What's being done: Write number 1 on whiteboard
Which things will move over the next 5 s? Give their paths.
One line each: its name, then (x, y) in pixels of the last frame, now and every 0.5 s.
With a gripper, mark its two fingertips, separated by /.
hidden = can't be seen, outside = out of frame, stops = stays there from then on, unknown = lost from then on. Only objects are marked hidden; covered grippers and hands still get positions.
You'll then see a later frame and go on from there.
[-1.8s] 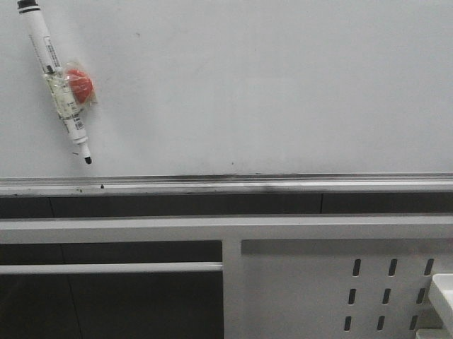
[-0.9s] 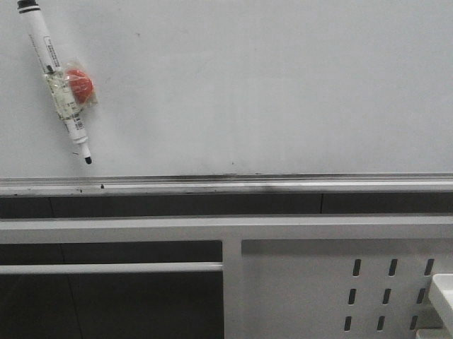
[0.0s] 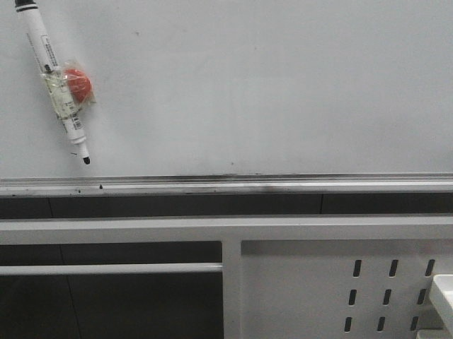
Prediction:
white marker with taped red magnet: (59, 82) (59, 82) (59, 82) (58, 82) (57, 82) (57, 83) (103, 102) (181, 114) (202, 93) (213, 88) (224, 70)
left gripper: outside outside outside outside outside (101, 133)/(71, 129) (135, 155)/(118, 147) (191, 184)/(175, 168) (190, 163)/(178, 138) (198, 155)/(186, 128) (192, 149)/(172, 106)
right gripper: outside outside outside outside outside outside outside outside (298, 56)/(344, 49) (232, 55)/(268, 50) (217, 41)/(243, 37)

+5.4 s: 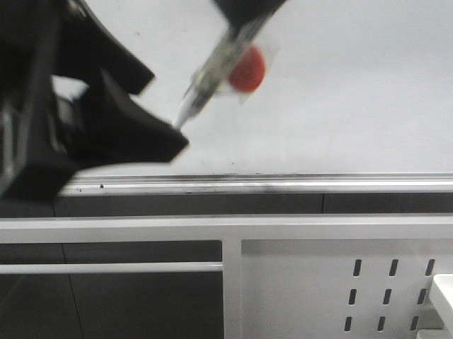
white marker with taped red magnet: (231, 48) (271, 4) hidden hidden (263, 31) (267, 66) (214, 55) (163, 43) (158, 38) (158, 50) (161, 109)
left gripper: (180, 147)/(147, 82) outside outside outside outside outside (35, 78)/(28, 41) (111, 94)/(98, 58) (150, 110)/(132, 76) (153, 133)/(134, 99) (152, 200)/(134, 165)
right gripper: (234, 21)/(251, 18) outside outside outside outside (261, 39)/(281, 40) (212, 16)/(233, 14) (160, 7)/(181, 2) (155, 5)/(178, 0) (154, 17)/(178, 12) (147, 76)/(175, 71)

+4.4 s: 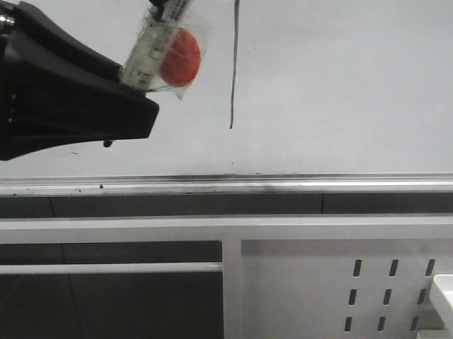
white marker with taped red magnet: (158, 38) (160, 97) (161, 129) (160, 122) (136, 107) (74, 75) (71, 68) (82, 66) (93, 64) (89, 104) (88, 110)
left gripper: (154, 120)/(134, 86) (152, 186)/(134, 151) (155, 215)/(139, 184) (162, 198)/(148, 174) (147, 183)/(134, 166) (108, 146)/(88, 138) (108, 134)/(88, 128) (118, 128)/(99, 123) (128, 121)/(110, 117) (122, 155)/(105, 150) (123, 159)/(107, 154)
right gripper: (155, 6)/(178, 0) (148, 64)/(175, 60) (142, 95)/(171, 93) (137, 90)/(169, 88) (134, 92)/(170, 85) outside outside outside outside outside outside

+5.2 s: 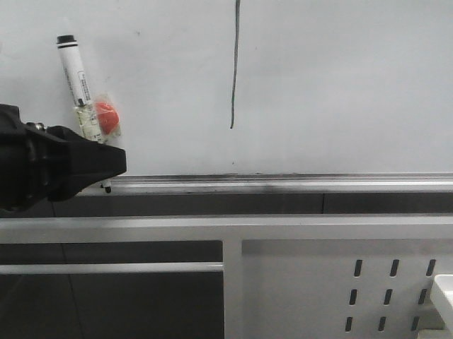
left gripper: (124, 161)/(108, 156) (134, 159)/(102, 151) (132, 158)/(89, 150) (87, 201)/(51, 198) (60, 220)/(30, 216) (50, 184)/(20, 179) (54, 147)/(21, 142) (96, 67)/(63, 56) outside outside outside

